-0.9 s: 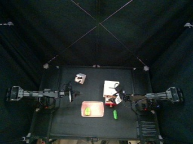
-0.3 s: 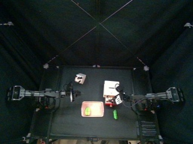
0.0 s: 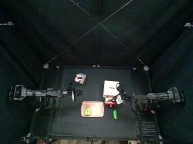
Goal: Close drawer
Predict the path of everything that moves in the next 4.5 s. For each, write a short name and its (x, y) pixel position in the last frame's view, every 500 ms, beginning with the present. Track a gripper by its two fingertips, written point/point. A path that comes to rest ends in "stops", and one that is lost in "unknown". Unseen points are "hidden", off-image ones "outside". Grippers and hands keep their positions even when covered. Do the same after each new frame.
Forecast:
red-fronted wooden drawer: (111, 100) (111, 100) (111, 100) (111, 100) (111, 100) (111, 98) (111, 96) (111, 94) (111, 93) (111, 92)
left gripper: (85, 93)/(85, 92) (92, 91)/(92, 90) (97, 91)/(97, 89) (103, 90)/(103, 89) (108, 90)/(108, 89) (110, 90)/(110, 89) (110, 90)/(110, 89) (110, 89)/(110, 89) (110, 89)/(110, 88) (110, 88)/(110, 87)
right gripper: (108, 101)/(108, 100) (110, 101)/(110, 100) (110, 102)/(110, 101) (110, 104)/(110, 103) (110, 106)/(110, 105) (110, 106)/(110, 104) (110, 103)/(110, 102) (110, 101)/(110, 100) (110, 100)/(110, 99) (111, 99)/(110, 98)

